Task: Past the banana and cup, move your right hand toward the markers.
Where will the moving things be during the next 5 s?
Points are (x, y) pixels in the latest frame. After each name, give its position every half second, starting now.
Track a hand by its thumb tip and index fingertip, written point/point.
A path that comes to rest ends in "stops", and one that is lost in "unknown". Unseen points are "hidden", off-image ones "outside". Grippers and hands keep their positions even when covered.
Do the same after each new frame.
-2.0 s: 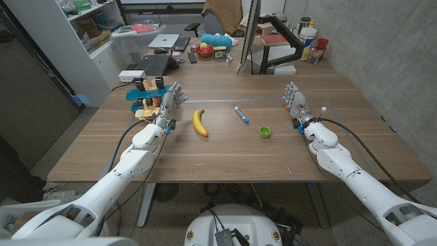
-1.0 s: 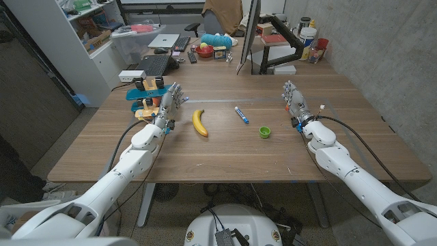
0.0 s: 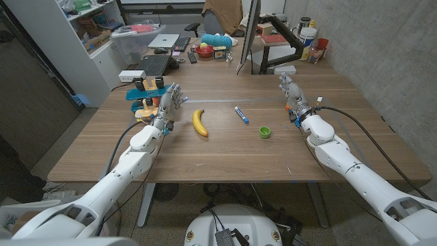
right robot hand: (280, 87)/(282, 74) (279, 81)/(280, 68) (276, 73)/(278, 62) (275, 68)/(274, 58) (272, 62)/(271, 53) (265, 55)/(265, 46) (257, 52)/(257, 43) (249, 53)/(249, 42) (242, 55)/(242, 42) (238, 57)/(238, 44) (234, 59)/(234, 46)

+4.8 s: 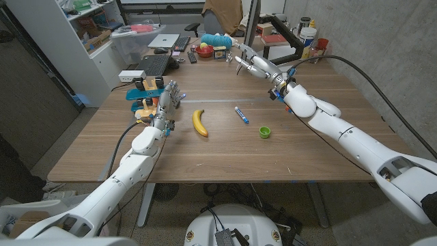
right robot hand: (236, 57)/(236, 44) (231, 61)/(232, 47) (229, 68)/(229, 52) (227, 74)/(226, 57) (225, 77)/(224, 61) (222, 79)/(222, 62) (220, 82)/(218, 65) (219, 83)/(218, 66) (219, 85)/(218, 69) (221, 87)/(220, 71) (223, 90)/(222, 73)
gloved human hand: outside (3, 10)/(10, 7) (6, 15)/(15, 12) (9, 19)/(19, 16) (12, 20)/(22, 17) (16, 22)/(27, 18) (20, 24)/(31, 21) (23, 27)/(35, 25) (25, 31)/(37, 29) (27, 35)/(39, 33) (28, 37)/(40, 35)

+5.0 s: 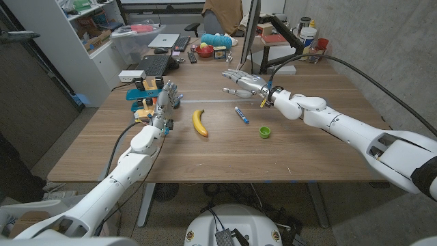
right robot hand: (223, 90)/(222, 73) (223, 91)/(222, 75) (222, 92)/(221, 77) (221, 94)/(221, 78) (221, 96)/(221, 80) (221, 98)/(220, 83) (220, 100)/(218, 85) (219, 103)/(217, 86) (220, 104)/(218, 88) (221, 106)/(219, 89) (223, 107)/(221, 90)
gloved human hand: (28, 37)/(40, 35) (30, 38)/(42, 37) (32, 40)/(44, 38) (33, 42)/(45, 41) (34, 45)/(47, 44) (36, 46)/(49, 46) (37, 48)/(50, 47) (39, 50)/(52, 49) (40, 52)/(53, 53) (41, 55)/(54, 56) (41, 57)/(54, 58)

